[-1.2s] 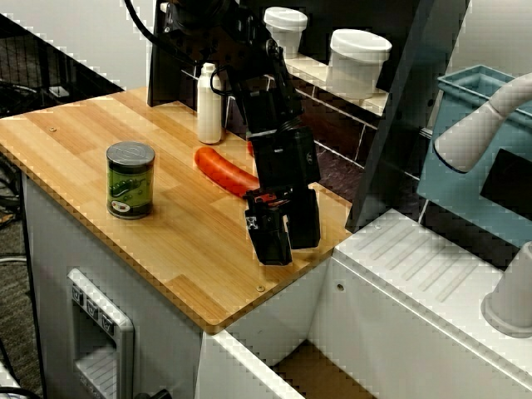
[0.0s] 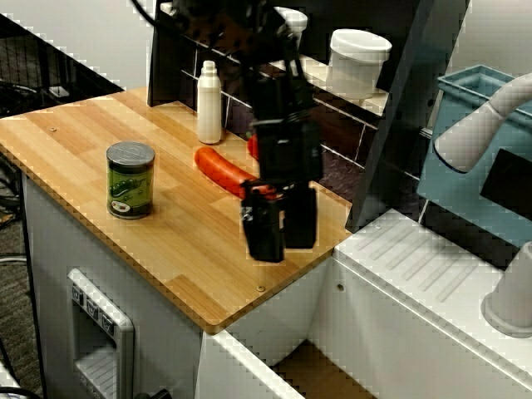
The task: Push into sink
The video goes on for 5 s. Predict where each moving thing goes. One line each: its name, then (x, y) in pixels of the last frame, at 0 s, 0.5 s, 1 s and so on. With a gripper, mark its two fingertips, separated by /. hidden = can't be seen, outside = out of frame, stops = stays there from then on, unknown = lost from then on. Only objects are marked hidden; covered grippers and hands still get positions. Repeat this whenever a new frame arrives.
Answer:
black robot gripper: (268, 259)/(300, 245) (243, 227)/(279, 213) (218, 195)/(257, 181) (171, 172)/(211, 156) (107, 154)/(148, 136) (49, 142)/(90, 122) (14, 156)/(56, 134) (25, 162)/(65, 142) (35, 168)/(74, 150) (54, 170)/(90, 153) (84, 179)/(117, 163)

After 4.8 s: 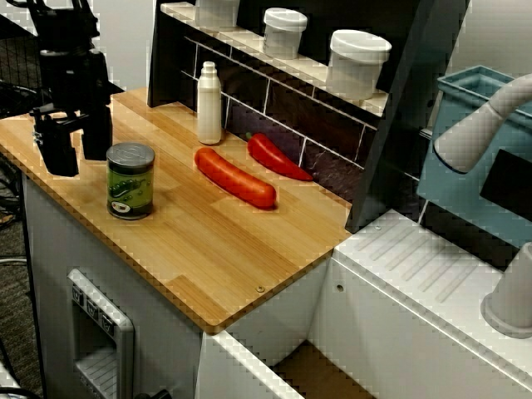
green tin can: (130, 180) (151, 186) (182, 200) (191, 209) (196, 214) (196, 214) (205, 214) (243, 220) (293, 232) (317, 312) (304, 380)
black robot gripper: (64, 173)/(98, 157) (115, 189)/(146, 172) (175, 197)/(203, 182) (178, 200)/(206, 184) (170, 199)/(199, 183) (154, 205)/(186, 187) (163, 218)/(196, 200) (209, 229)/(239, 212) (262, 239)/(288, 222) (340, 245)/(362, 223) (380, 258)/(401, 232)

